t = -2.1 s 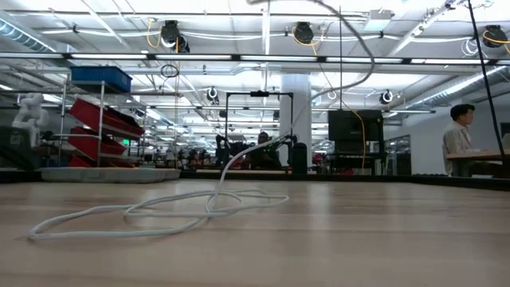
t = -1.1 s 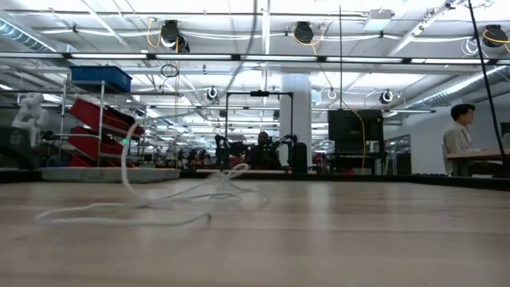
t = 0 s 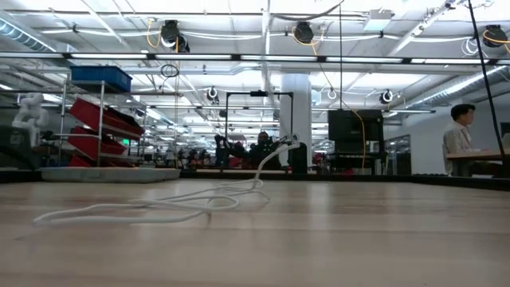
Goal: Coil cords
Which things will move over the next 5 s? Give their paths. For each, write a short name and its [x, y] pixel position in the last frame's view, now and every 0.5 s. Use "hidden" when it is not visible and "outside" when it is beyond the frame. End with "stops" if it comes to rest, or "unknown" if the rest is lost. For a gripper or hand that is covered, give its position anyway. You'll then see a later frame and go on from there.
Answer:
white cord: [204, 175] [175, 196] [180, 180] [180, 180] [180, 179] [180, 179] [183, 177] [183, 175] [183, 177] stops

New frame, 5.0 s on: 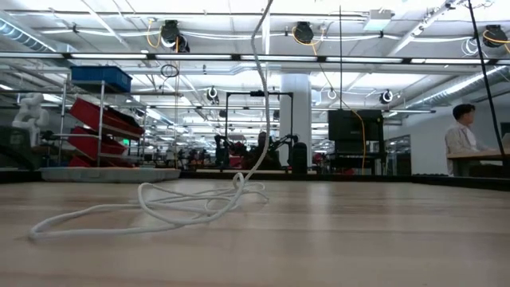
white cord: [183, 180] [187, 175] [191, 169] [185, 175] [185, 180] [174, 190] [162, 200] [149, 191] [146, 182] [149, 182] [151, 181]

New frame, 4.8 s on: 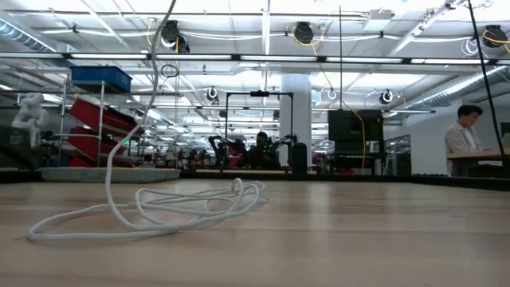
white cord: [147, 182] [156, 180] [155, 180] [150, 181] [155, 183] [163, 184] [166, 185] [159, 182] [163, 179] [155, 179] [148, 180]

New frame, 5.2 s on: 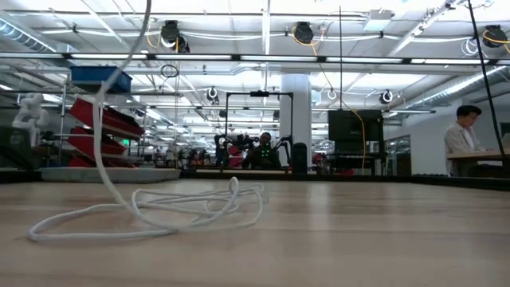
white cord: [145, 180] [143, 183] [151, 193] [161, 185] [161, 185] [160, 185] [165, 185] [175, 184] [185, 183] [192, 182] [178, 183]

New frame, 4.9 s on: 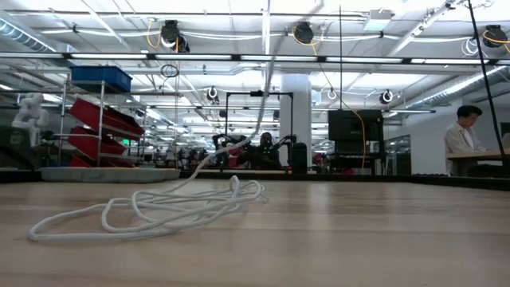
white cord: [180, 183] [167, 180] [165, 183] [165, 183] [174, 181] [182, 179] [191, 177] [207, 179] [182, 182] [189, 181] [196, 183]

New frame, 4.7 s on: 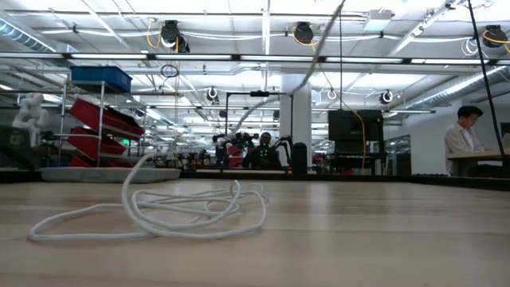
white cord: [191, 180] [200, 184] [208, 189] [213, 191] [216, 190] [215, 190] [211, 190] [210, 190] [215, 191] stops

